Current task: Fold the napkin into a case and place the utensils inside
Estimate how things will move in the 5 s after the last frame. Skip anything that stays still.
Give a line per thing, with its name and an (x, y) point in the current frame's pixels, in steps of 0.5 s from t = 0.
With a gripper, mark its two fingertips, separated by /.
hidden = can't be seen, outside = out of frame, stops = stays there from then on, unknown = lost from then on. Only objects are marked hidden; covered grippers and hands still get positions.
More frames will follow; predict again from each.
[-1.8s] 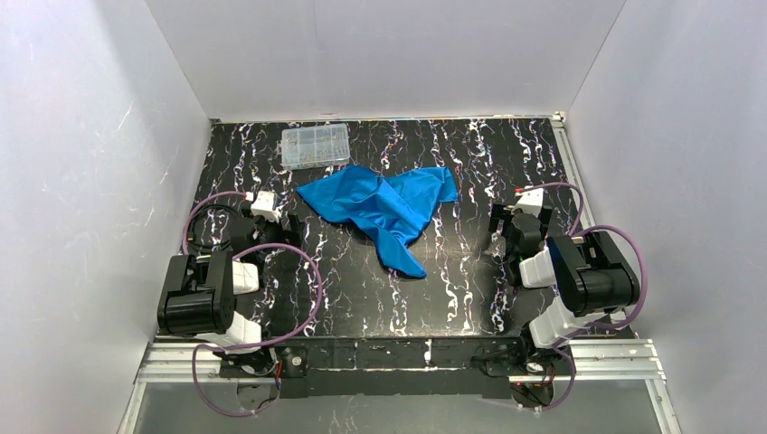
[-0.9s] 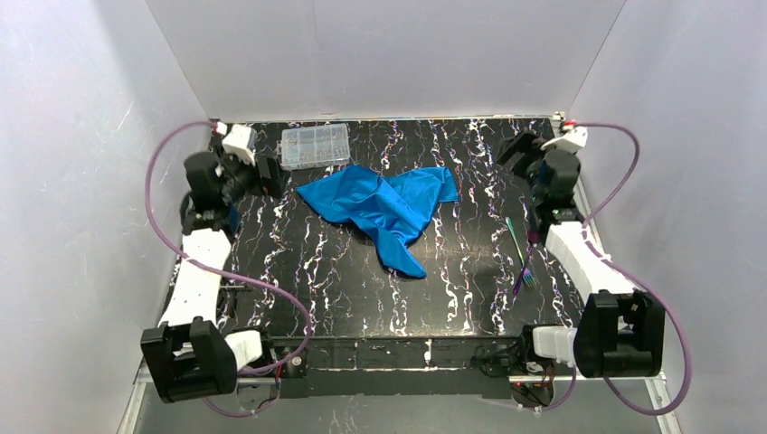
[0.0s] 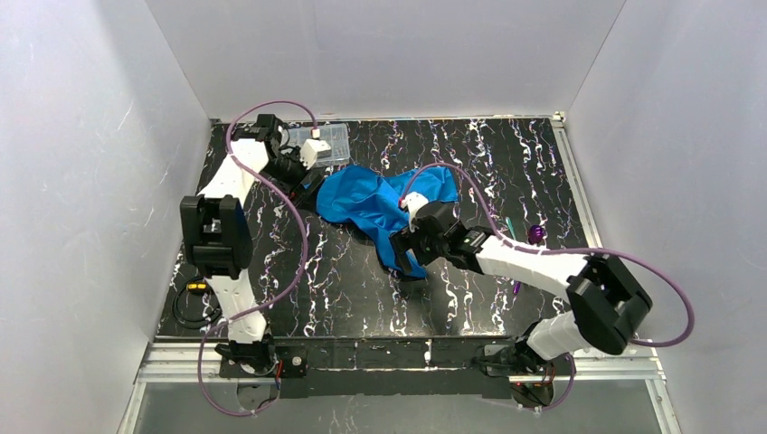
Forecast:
blue cloth napkin: (381, 211) (381, 211) (381, 210) (382, 208) (389, 213) (390, 212) (389, 199) (387, 185) (385, 177) (381, 197) (377, 218)
left gripper: (318, 183)/(301, 205) (321, 196)/(297, 212) (310, 195)/(299, 203) (305, 195)/(301, 199) (317, 217)/(314, 220) (319, 215)/(316, 217) (300, 179)/(297, 183) (281, 143)/(278, 148) (268, 115)/(265, 121) (293, 134)/(288, 138) (317, 153)/(312, 156)
right gripper: (394, 242)/(409, 271) (392, 249)/(405, 279) (402, 258)/(410, 273) (415, 253)/(420, 259) (434, 250)/(438, 255) (440, 245)/(443, 250) (461, 204)/(465, 209) (482, 163)/(487, 167) (495, 128)/(500, 133) (455, 135)/(460, 139) (414, 142)/(419, 146)

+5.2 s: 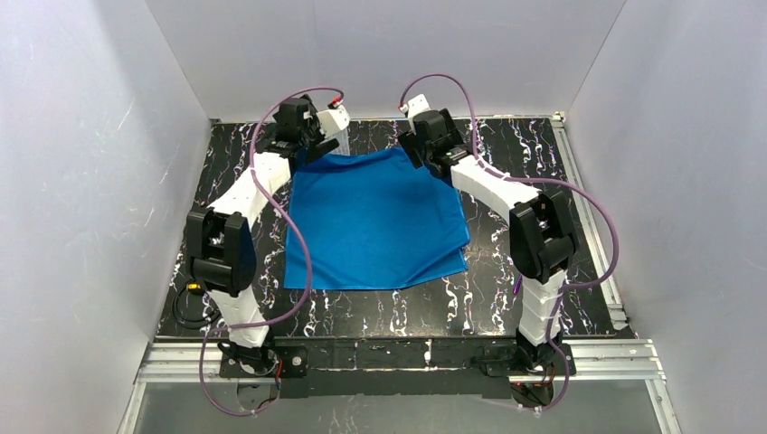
blue cloth napkin: (376, 221) (376, 221) (376, 221) (376, 221) (376, 221) (380, 220) (390, 224) (394, 227) (394, 226) stops
left gripper: (336, 145)/(307, 162) (324, 231)/(290, 244) (317, 283)/(282, 293) (318, 284)/(290, 289) (309, 276)/(300, 280) (304, 271)/(297, 273) (302, 276)/(275, 280) (315, 284)/(283, 292) (319, 285)/(297, 291) (308, 285)/(302, 288) (305, 285)/(299, 288)
right gripper: (401, 140)/(417, 167) (422, 192)/(433, 223) (438, 228)/(445, 262) (449, 240)/(451, 271) (459, 256)/(461, 268) (470, 263)/(473, 269) (481, 264)/(483, 270) (480, 266)/(482, 272) (474, 262)/(477, 267) (474, 252)/(476, 257) (475, 248)/(478, 253)

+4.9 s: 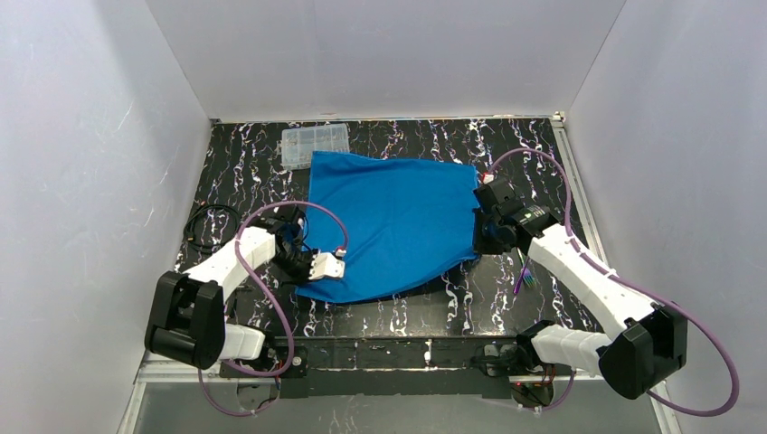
blue cloth napkin: (388, 224) (384, 241) (384, 241) (383, 230) (383, 220) (381, 215) stops
left gripper: (306, 283)/(300, 287) (297, 297)/(292, 300) (301, 280)/(296, 283) (304, 246)/(299, 249) (303, 214)/(298, 216) (303, 199)/(298, 201) (303, 181)/(291, 190) (309, 181)/(290, 197) (328, 217)/(305, 237) (330, 223)/(306, 242) (328, 212)/(304, 235)
right gripper: (475, 247)/(477, 252) (481, 259)/(483, 264) (471, 247)/(474, 251) (455, 209)/(459, 212) (448, 175)/(452, 177) (446, 168)/(451, 170) (445, 163)/(457, 165) (447, 171)/(465, 174) (454, 202)/(471, 207) (464, 207)/(481, 213) (467, 216)/(484, 221)

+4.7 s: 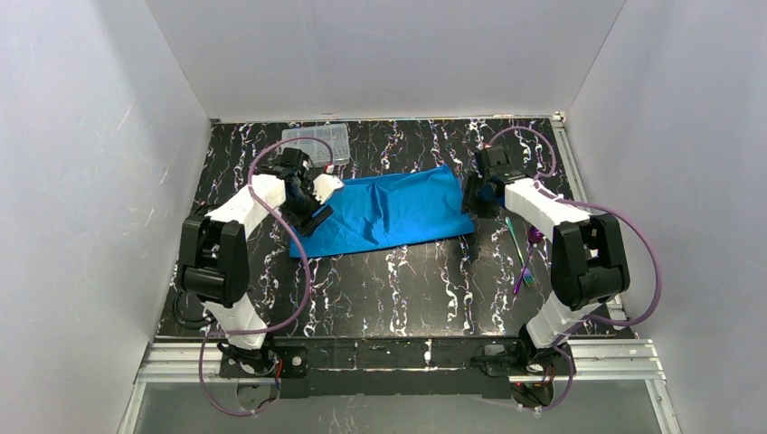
left gripper: (332, 211)/(307, 234) (325, 214)/(302, 236) (319, 216)/(297, 239) (320, 225)/(297, 246) (316, 232)/(296, 249) (316, 231)/(296, 249) (315, 230)/(296, 249) (315, 230)/(296, 249) (315, 230)/(296, 249) (315, 231)/(297, 249) (323, 227)/(303, 246)
right gripper: (464, 211)/(482, 217) (470, 220)/(486, 225) (476, 230)/(490, 235) (473, 228)/(492, 237) (466, 224)/(482, 230) (474, 238)/(490, 245) (472, 231)/(489, 239) (467, 222)/(481, 229) (469, 226)/(479, 231) (476, 237)/(483, 242) (476, 225)/(487, 236)

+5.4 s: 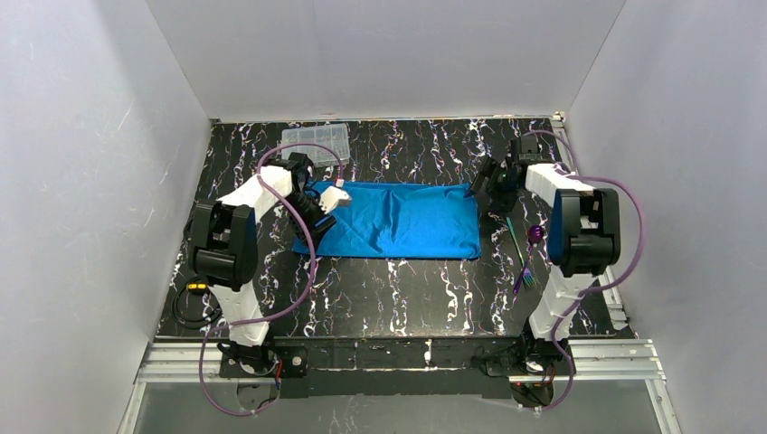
left gripper: (334, 221)/(312, 241) (339, 220)/(317, 239) (342, 221)/(319, 239) (343, 223)/(320, 240) (343, 223)/(320, 240) (343, 223)/(320, 240) (343, 223)/(320, 240) (342, 221)/(319, 238) (344, 212)/(319, 235) (329, 202)/(308, 226) (311, 197)/(294, 221)
right gripper: (470, 191)/(488, 211) (461, 186)/(480, 207) (461, 175)/(478, 193) (465, 170)/(481, 184) (463, 177)/(481, 190) (453, 171)/(468, 188) (448, 165)/(463, 182) (446, 172)/(463, 185) (434, 183)/(449, 188) (446, 212)/(462, 221) (467, 244)/(484, 260)

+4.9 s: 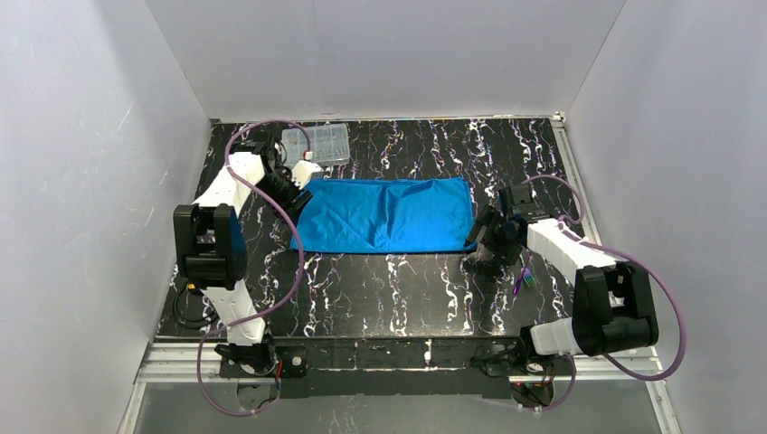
blue cloth napkin: (385, 217) (385, 217) (391, 217) (400, 217) (374, 220) (362, 219) (357, 218) stops
left gripper: (310, 194)/(294, 218) (314, 218)/(296, 243) (319, 220)/(302, 244) (328, 217)/(313, 241) (300, 199)/(292, 227) (289, 204)/(282, 232) (289, 205)/(282, 233) (289, 205)/(282, 233) (292, 203)/(286, 231) (312, 201)/(306, 232) (338, 203)/(332, 239)
right gripper: (467, 243)/(484, 260) (465, 245)/(482, 260) (476, 246)/(482, 252) (478, 228)/(482, 232) (402, 210)/(407, 213) (340, 220)/(344, 222) (325, 234)/(330, 237) (319, 237)/(332, 238) (338, 215)/(359, 216) (386, 194)/(405, 197) (385, 234)/(404, 233)

